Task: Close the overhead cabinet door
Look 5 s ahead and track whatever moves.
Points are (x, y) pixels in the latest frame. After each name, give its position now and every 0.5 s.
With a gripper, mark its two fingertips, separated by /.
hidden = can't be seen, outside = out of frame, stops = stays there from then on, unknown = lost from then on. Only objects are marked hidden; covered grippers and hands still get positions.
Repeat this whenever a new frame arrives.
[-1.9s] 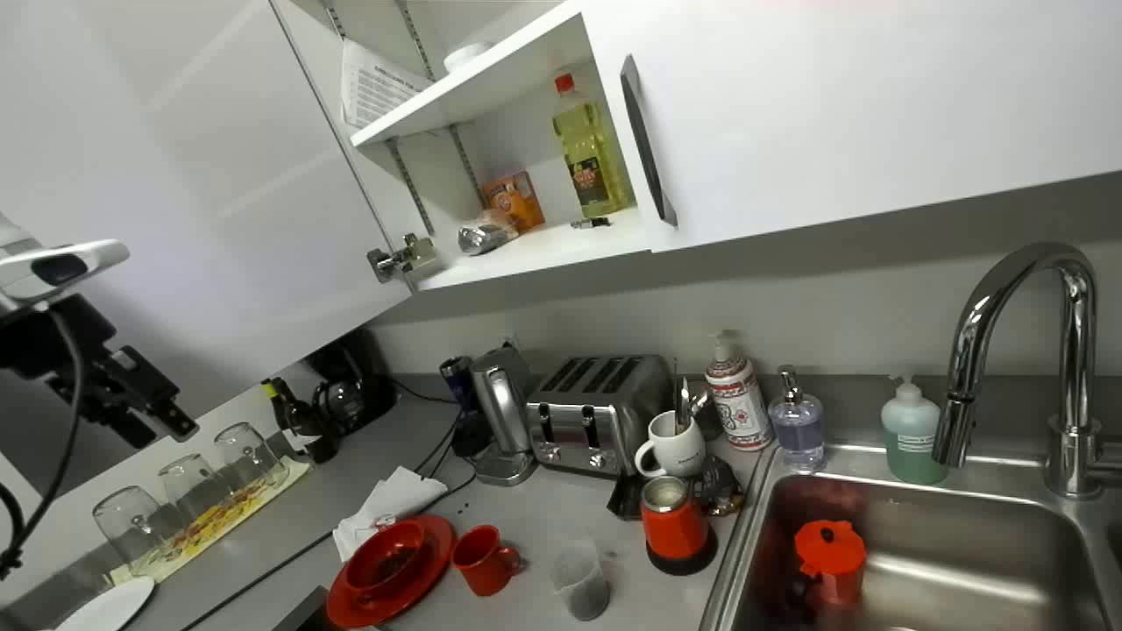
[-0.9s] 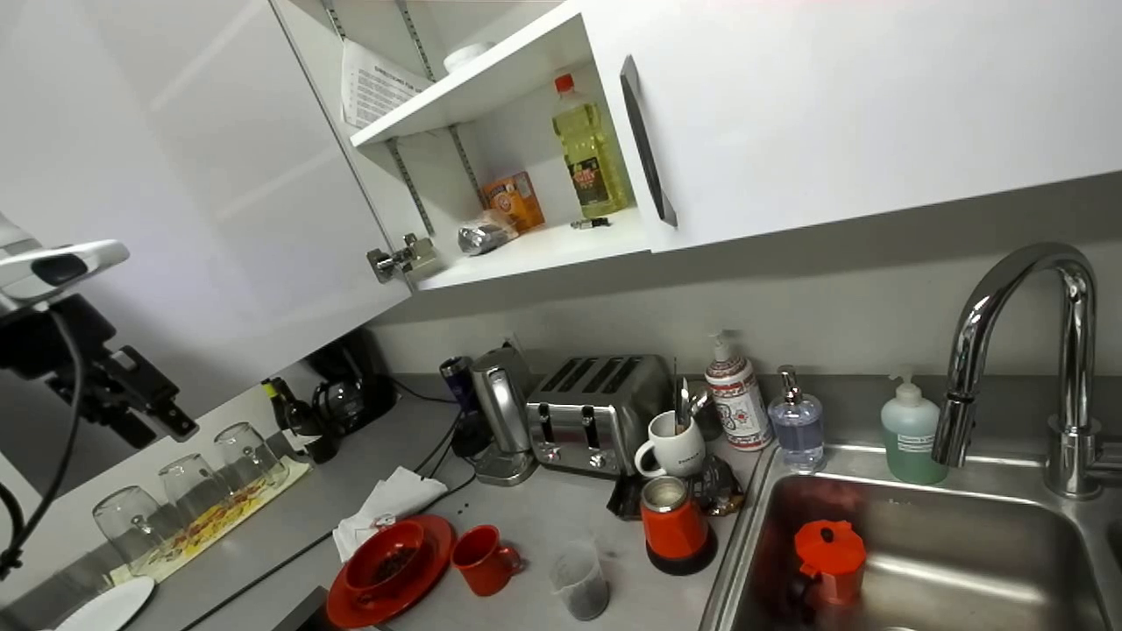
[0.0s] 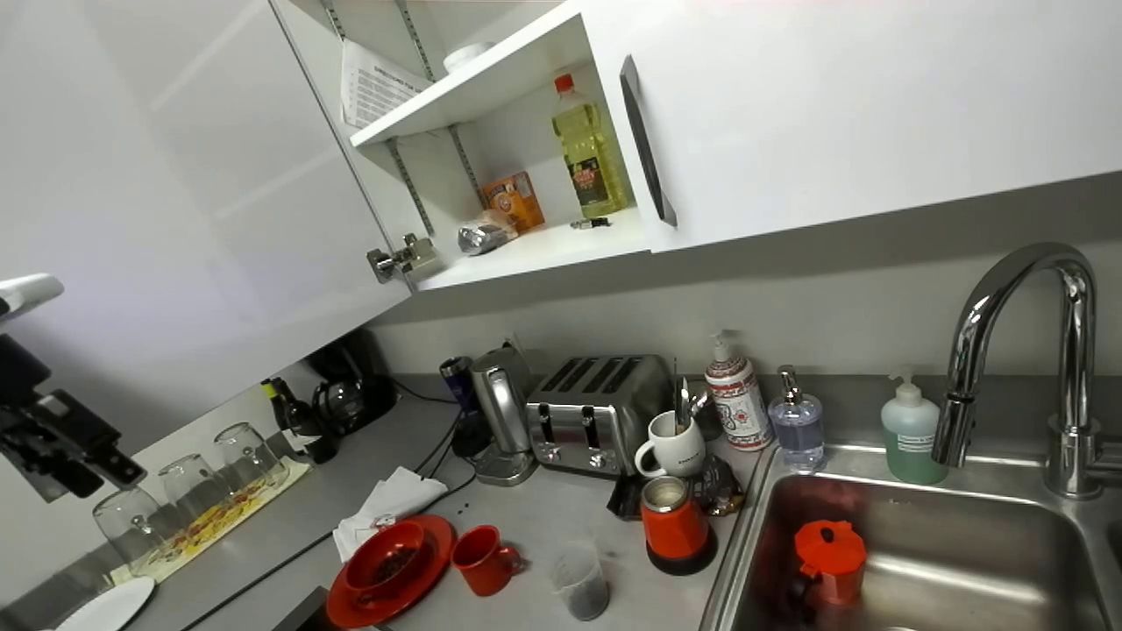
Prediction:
gripper: (143, 481)/(104, 490) (69, 518)/(27, 533) outside outside outside outside outside outside outside outside outside

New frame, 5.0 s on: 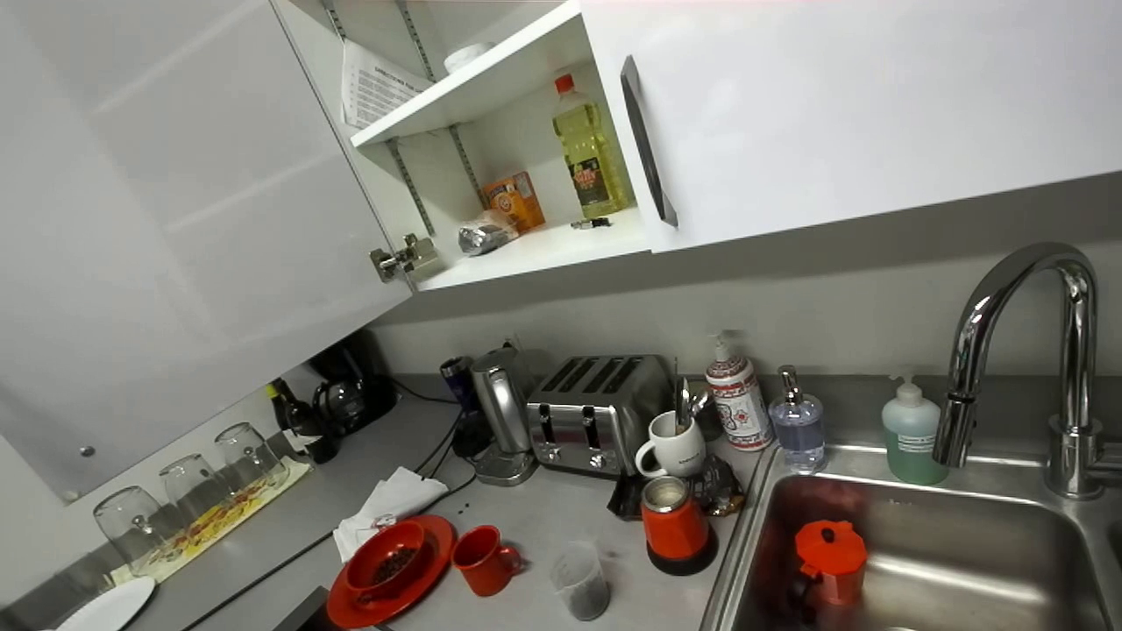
white cabinet door: (170, 196) (177, 195) (183, 193) (192, 186) (196, 184) (196, 184) (196, 184) (196, 184) (196, 184) (200, 182) (222, 177)
gripper: outside outside outside outside/(26, 318) (77, 232)/(91, 306) (115, 248)/(112, 310) (2, 178)/(18, 248) outside/(9, 270) (33, 240)/(40, 305) (95, 267)/(99, 327) (151, 264)/(150, 321)

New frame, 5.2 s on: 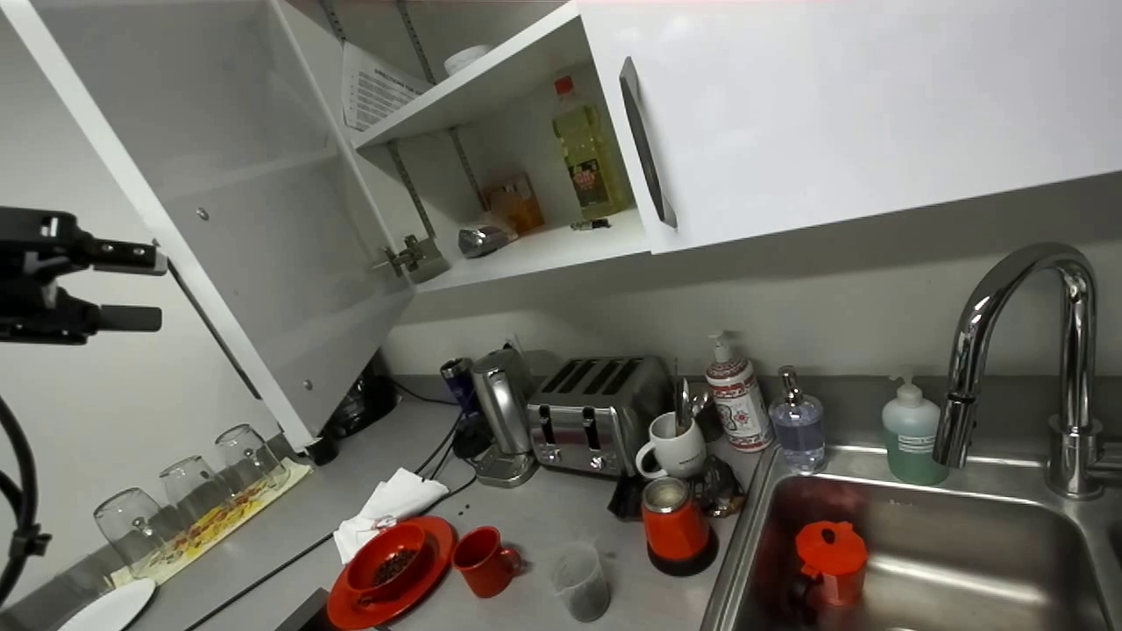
white cabinet door: (231, 175) (240, 174) (240, 174) (240, 174) (243, 173) (270, 168) (313, 158) (358, 148) (360, 148) (352, 150) (341, 153)
gripper: (167, 258)/(163, 314) (226, 267)/(211, 316) (207, 265)/(192, 315) (155, 260)/(147, 314) (196, 278)/(184, 322) (278, 281)/(257, 316) (336, 272)/(308, 299) (406, 280)/(370, 297) (417, 273)/(376, 288) (379, 210)/(341, 233) (345, 177)/(312, 205)

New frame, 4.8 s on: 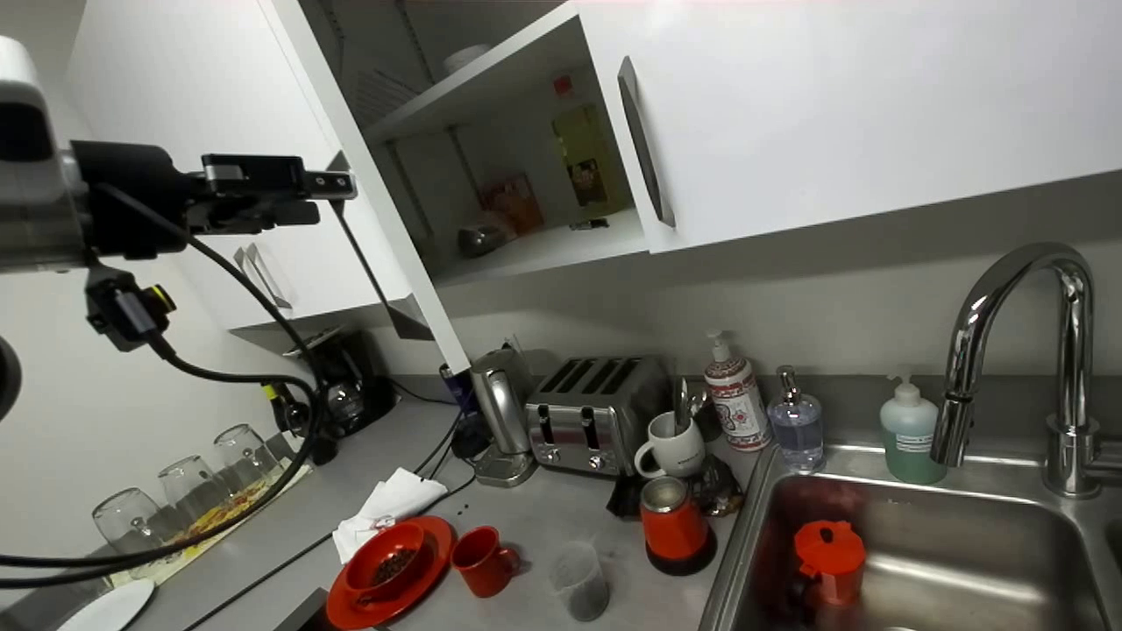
white cabinet door: (342, 153) (339, 153) (370, 147) (404, 141) (438, 135) (464, 131) (475, 129) stops
gripper: (354, 184)/(319, 211) (338, 170)/(306, 199) (343, 170)/(311, 200) (412, 141)/(373, 173) (491, 114)/(447, 147) (546, 98)/(499, 129) (558, 80)/(508, 110) (543, 64)/(492, 94) stops

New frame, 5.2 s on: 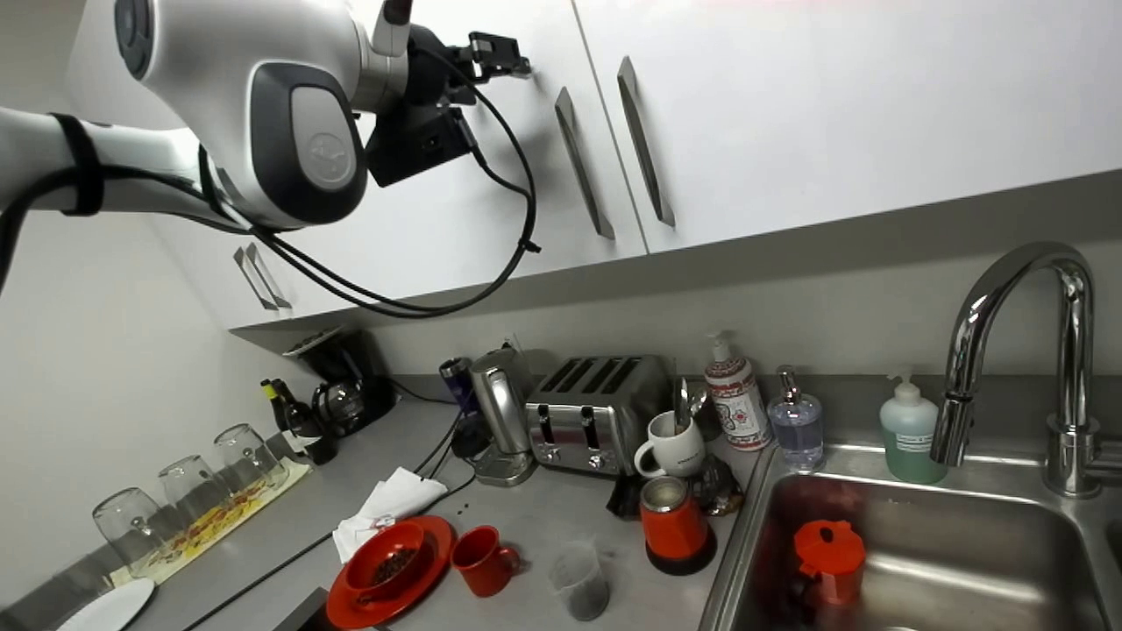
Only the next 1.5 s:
gripper: (527, 69)/(476, 96) (487, 111)/(438, 135) (496, 179)/(446, 201) (538, 271)/(483, 282)

